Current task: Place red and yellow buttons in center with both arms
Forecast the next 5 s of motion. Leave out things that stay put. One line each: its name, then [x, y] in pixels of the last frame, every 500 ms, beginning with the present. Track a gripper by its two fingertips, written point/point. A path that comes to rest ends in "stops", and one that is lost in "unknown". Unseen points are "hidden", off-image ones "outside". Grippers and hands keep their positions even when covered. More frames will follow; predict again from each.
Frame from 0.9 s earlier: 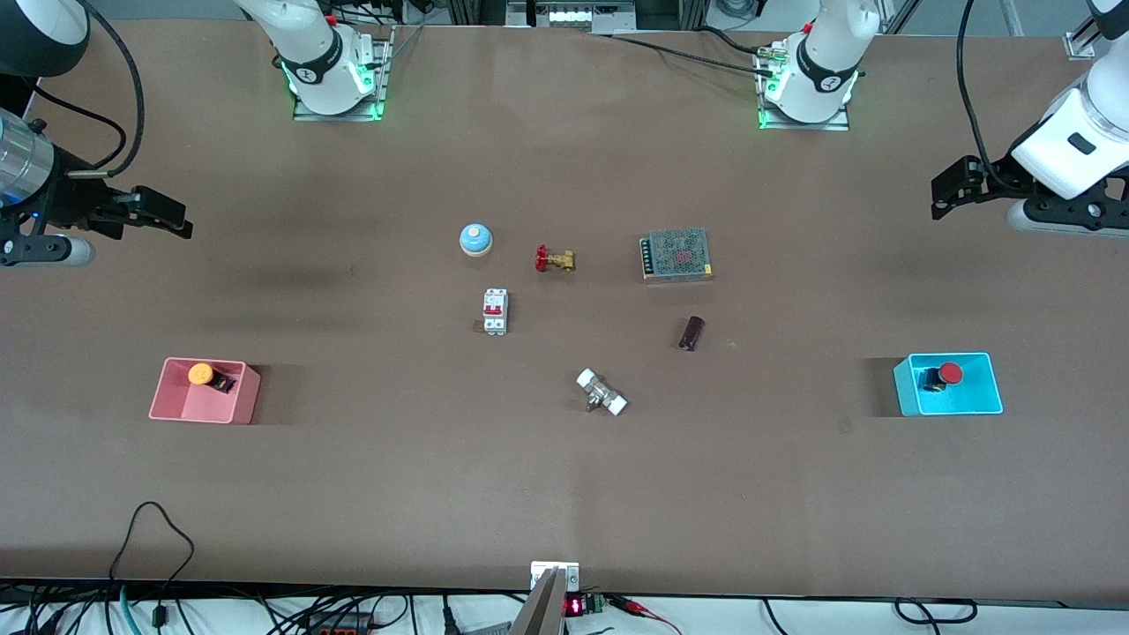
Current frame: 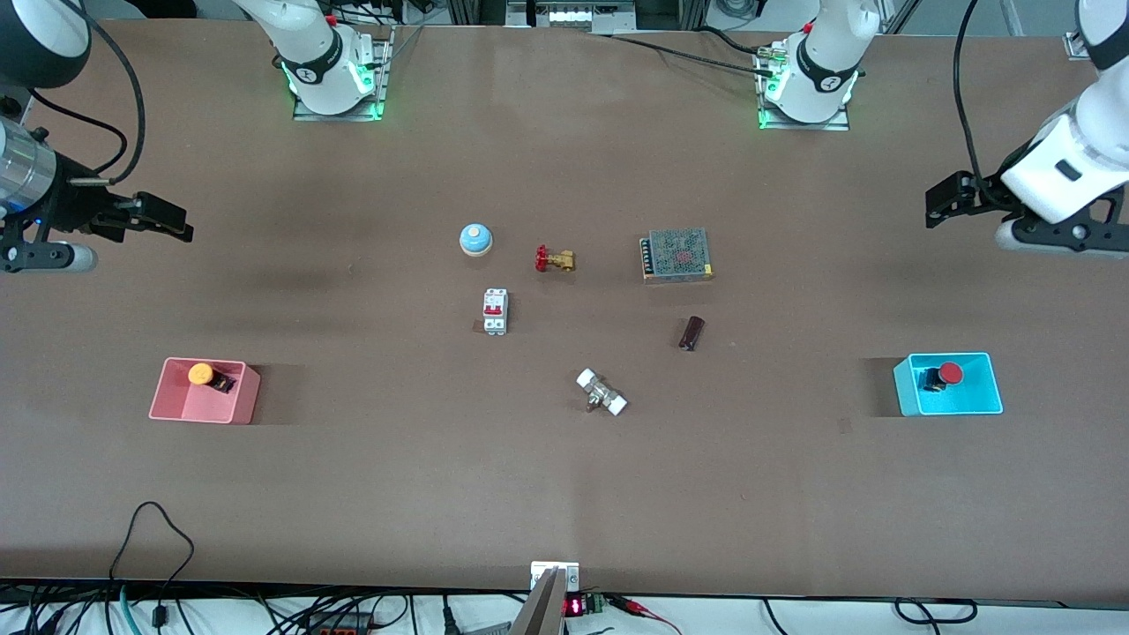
yellow push button: [210, 377] [210, 377] [210, 377] [210, 377] [210, 377] [210, 377] [210, 377] [210, 377] [210, 377] [177, 362] [265, 336]
red push button: [944, 376] [944, 376] [944, 376] [944, 376] [944, 376] [944, 376] [944, 376] [944, 376] [958, 373] [937, 353] [834, 339]
robot's left gripper: [929, 222]/[999, 228] [961, 278]/[1027, 277] [970, 353]/[1028, 353] [946, 385]/[998, 387] [928, 378]/[978, 380] [919, 374]/[962, 376] [922, 380]/[959, 381] [926, 381]/[944, 382] [945, 380]/[964, 381] [925, 356]/[946, 357] [814, 336]/[834, 335]
robot's right gripper: [124, 237]/[186, 236] [117, 296]/[178, 297] [139, 355]/[194, 357] [155, 379]/[207, 381] [164, 382]/[214, 383] [177, 379]/[225, 381] [180, 380]/[228, 380] [194, 381]/[225, 379] [202, 381]/[222, 380] [166, 372]/[188, 368] [238, 340]/[261, 338]

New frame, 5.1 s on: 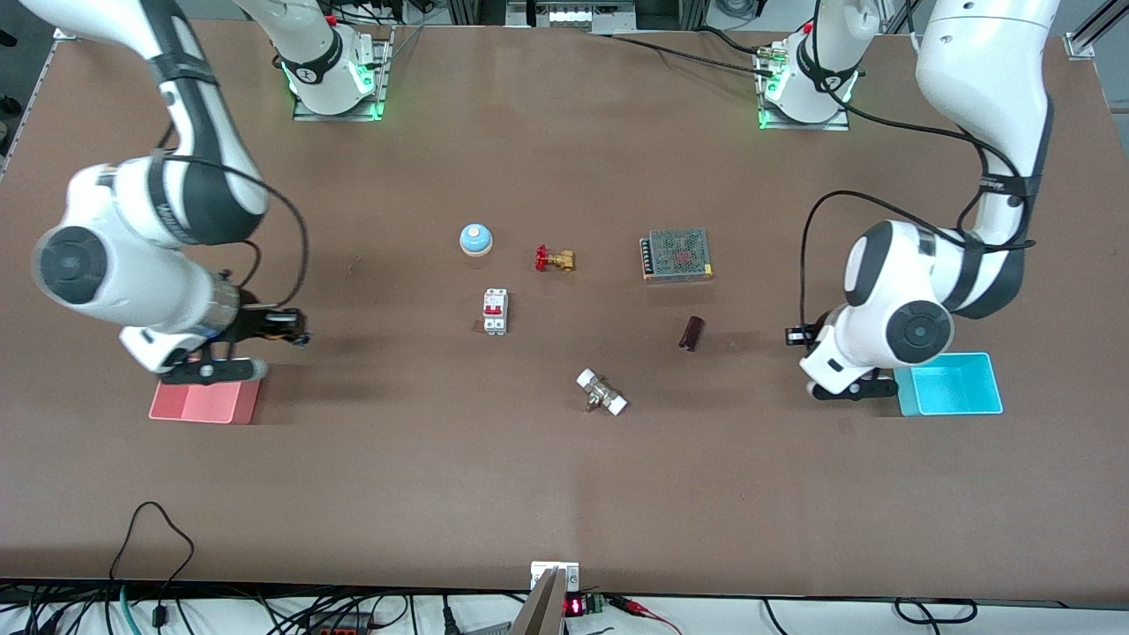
yellow push button: [291, 328] [349, 335] [370, 344] stops
red push button: [803, 335] [760, 327] stops
robot's left gripper: [798, 335]/[817, 334] [754, 333]/[771, 331] [743, 326]/[761, 323] [733, 323]/[778, 317] [779, 298]/[835, 295] [868, 248]/[937, 255] [922, 254]/[992, 264] [933, 238]/[1004, 247] [927, 238]/[998, 248] [909, 236]/[980, 247] [888, 232]/[959, 243]
robot's right gripper: [275, 334]/[297, 333] [335, 343]/[356, 341] [357, 350]/[376, 348] [362, 350]/[381, 348] [364, 350]/[387, 347] [346, 355]/[393, 351] [277, 342]/[332, 339] [171, 289]/[235, 292] [145, 252]/[212, 256] [153, 237]/[221, 239] [152, 233]/[220, 235]

